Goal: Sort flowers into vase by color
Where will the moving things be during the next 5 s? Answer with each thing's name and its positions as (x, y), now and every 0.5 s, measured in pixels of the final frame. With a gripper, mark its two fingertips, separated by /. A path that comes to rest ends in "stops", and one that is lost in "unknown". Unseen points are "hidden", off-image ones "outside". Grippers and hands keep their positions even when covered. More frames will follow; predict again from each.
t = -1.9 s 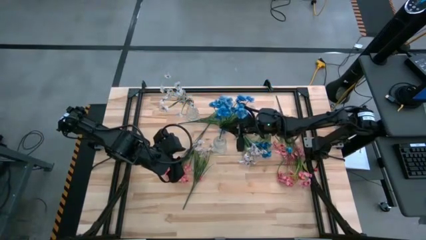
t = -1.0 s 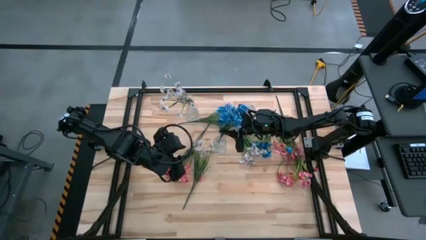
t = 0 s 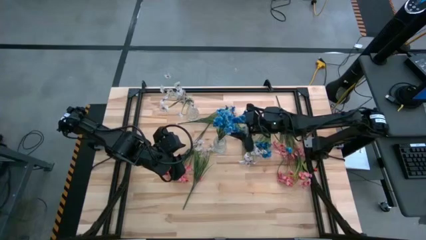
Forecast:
robot's left gripper: (185, 146)/(189, 153) (184, 151)/(187, 159) (183, 159)/(186, 166) (186, 163)/(187, 171) (184, 161)/(185, 169) (184, 162)/(185, 170) (181, 166)/(182, 173) (186, 160)/(186, 168) (189, 152)/(189, 160) (179, 152)/(182, 159) (178, 157)/(181, 164)
robot's right gripper: (228, 133)/(229, 122) (237, 132)/(239, 122) (252, 140)/(254, 132) (257, 147)/(261, 142) (263, 148)/(268, 144) (270, 147)/(277, 142) (274, 147)/(282, 141) (277, 150)/(286, 144) (251, 138)/(258, 131) (247, 141)/(252, 134) (254, 146)/(259, 138)

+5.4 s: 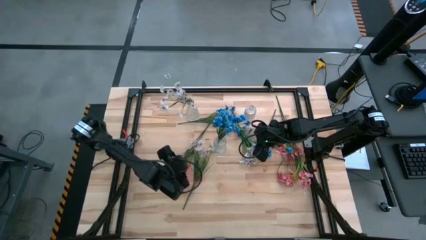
pink flower bunch: (186, 159) (186, 159) (186, 159) (184, 158) (182, 158) (167, 153) (164, 155) (168, 178) (188, 191) (203, 197) (204, 195)
white flower bunch: (198, 169) (198, 169) (198, 169) (198, 170) (197, 171) (186, 165) (183, 161) stops
robot's left gripper: (182, 156)/(187, 166) (183, 156)/(188, 166) (184, 152)/(188, 159) (184, 155)/(186, 159) (179, 159)/(179, 159) (170, 151)/(170, 151) (164, 151)/(164, 151) (166, 175)/(166, 175) (184, 191)/(184, 191) (195, 194)/(195, 194) (197, 188)/(197, 189)
robot's right gripper: (255, 147)/(259, 139) (255, 149)/(259, 140) (253, 147)/(258, 139) (253, 147)/(258, 139) (257, 152)/(262, 144) (260, 159)/(264, 150) (259, 164)/(260, 154) (239, 178)/(238, 167) (222, 193)/(219, 179) (209, 190)/(208, 179) (210, 184)/(210, 184)

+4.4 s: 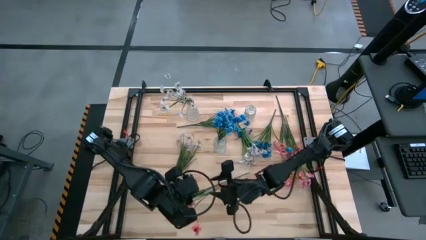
pink flower bunch: (202, 198) (204, 195) (207, 192) (220, 190) (235, 186) (247, 152) (259, 92) (260, 65) (255, 65) (253, 67) (251, 69)
robot's left gripper: (195, 194)/(195, 195) (196, 189)/(196, 189) (197, 179)/(199, 188) (198, 194)/(198, 202) (210, 209)/(209, 213) (195, 186)/(195, 188) (183, 164)/(183, 166) (180, 153)/(181, 156) stops
robot's right gripper: (210, 192)/(209, 180) (210, 185)/(209, 183) (217, 182)/(217, 182) (232, 182)/(232, 182) (244, 174)/(244, 173) (243, 143)/(243, 143) (254, 93)/(254, 93) (253, 77)/(253, 77) (250, 77)/(250, 77) (249, 79)/(249, 79) (248, 81)/(249, 81)

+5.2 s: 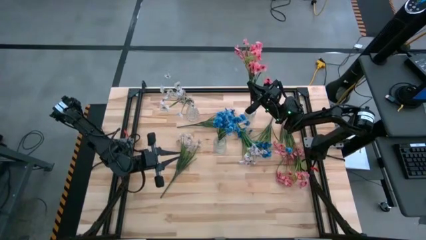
pink flower bunch: (251, 70) (251, 81) (250, 90) (250, 91) (248, 89) (245, 86) stops
white flower bunch: (183, 159) (183, 159) (183, 159) (183, 159) (183, 159) (183, 159) (184, 160) (184, 161) (190, 165) (196, 169) (204, 173)
robot's left gripper: (180, 154)/(181, 156) (180, 154)/(181, 156) (180, 154)/(181, 156) (178, 157)/(179, 159) (175, 172)/(176, 173) (175, 172)/(177, 174) (175, 172)/(179, 181) (176, 176)/(178, 179) (175, 176)/(175, 177) (174, 177)/(174, 177) (189, 185)/(189, 185)
robot's right gripper: (248, 82)/(248, 82) (248, 87)/(250, 84) (253, 92)/(258, 87) (257, 100)/(261, 95) (263, 106)/(267, 101) (262, 115)/(267, 111) (261, 120)/(265, 116) (260, 126)/(264, 121) (260, 139)/(262, 133) (261, 146)/(263, 139) (240, 165)/(239, 156)

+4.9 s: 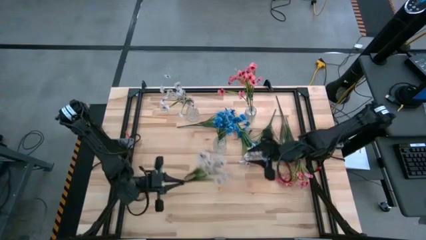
white flower bunch: (200, 173) (218, 177) (222, 171) (220, 170) (219, 169) (222, 145) (224, 104) (211, 82) (198, 81) (194, 81) (189, 80)
robot's left gripper: (184, 183)/(184, 183) (204, 182)/(204, 182) (208, 176)/(208, 176) (208, 171)/(208, 171) (205, 163)/(206, 168) (184, 138)/(191, 148) (186, 117)/(191, 127) (180, 105)/(186, 113) (186, 103)/(191, 111) (190, 101)/(196, 108) (191, 102)/(194, 106)
robot's right gripper: (246, 161)/(246, 152) (220, 176)/(219, 165) (211, 182)/(210, 168) (206, 174)/(206, 168) (208, 169)/(208, 168) (213, 142)/(213, 141) (211, 105)/(212, 104) (201, 91)/(202, 90) (196, 88)/(196, 88) (196, 86)/(196, 85) (192, 88)/(192, 87)

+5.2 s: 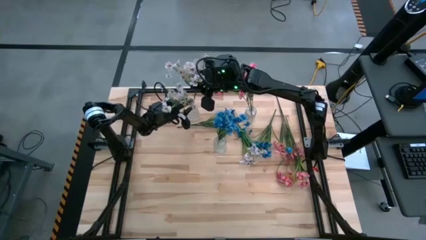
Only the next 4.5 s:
white flower bunch: (188, 80) (182, 82) (180, 83) (180, 83) (180, 83) (180, 84) (181, 83) (180, 80) stops
robot's right gripper: (191, 88)/(191, 88) (188, 89)/(188, 88) (186, 90)/(186, 89) (185, 91)/(186, 90) (185, 90)/(185, 89) (185, 91)/(185, 91) (185, 92)/(185, 91) (187, 94)/(189, 87) (188, 87)/(190, 78) (187, 83)/(188, 81)

